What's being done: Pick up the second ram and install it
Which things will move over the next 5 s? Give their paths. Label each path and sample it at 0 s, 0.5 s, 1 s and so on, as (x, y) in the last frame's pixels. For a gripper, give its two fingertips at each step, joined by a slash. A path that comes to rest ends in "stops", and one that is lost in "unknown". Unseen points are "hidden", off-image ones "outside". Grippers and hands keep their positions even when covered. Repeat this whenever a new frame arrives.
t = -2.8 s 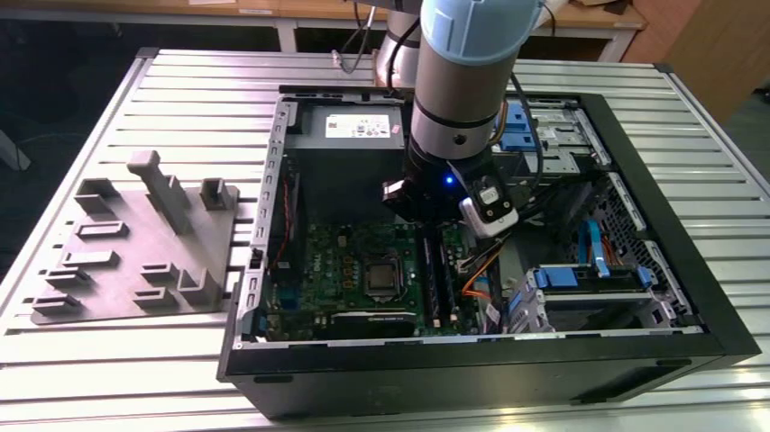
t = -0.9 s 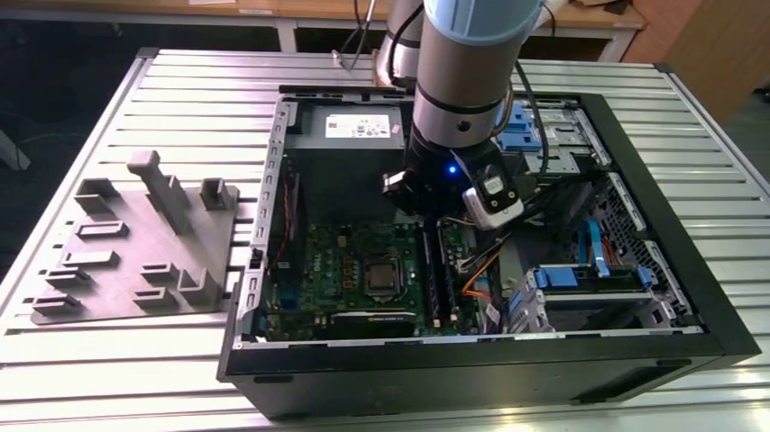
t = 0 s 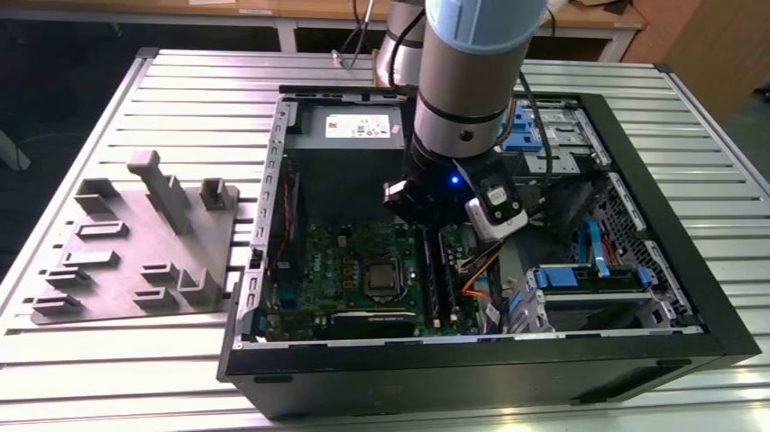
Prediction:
gripper: (431, 237)/(431, 237) (432, 247)/(432, 247) (433, 256)/(433, 256) (434, 264)/(434, 264) (435, 272)/(435, 272) (436, 277)/(436, 277) (436, 282)/(436, 282) (436, 285)/(436, 285) stops

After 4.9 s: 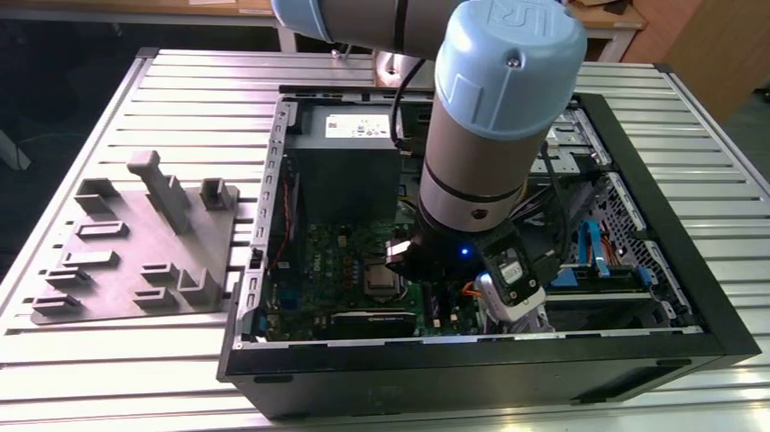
gripper: (436, 289)/(436, 289) (436, 289)/(436, 289) (435, 290)/(435, 290) (435, 290)/(435, 290) (435, 291)/(435, 291) (435, 291)/(435, 291) (435, 292)/(435, 292) (436, 288)/(436, 288) (438, 282)/(438, 282) (438, 282)/(438, 282) (437, 273)/(437, 273)

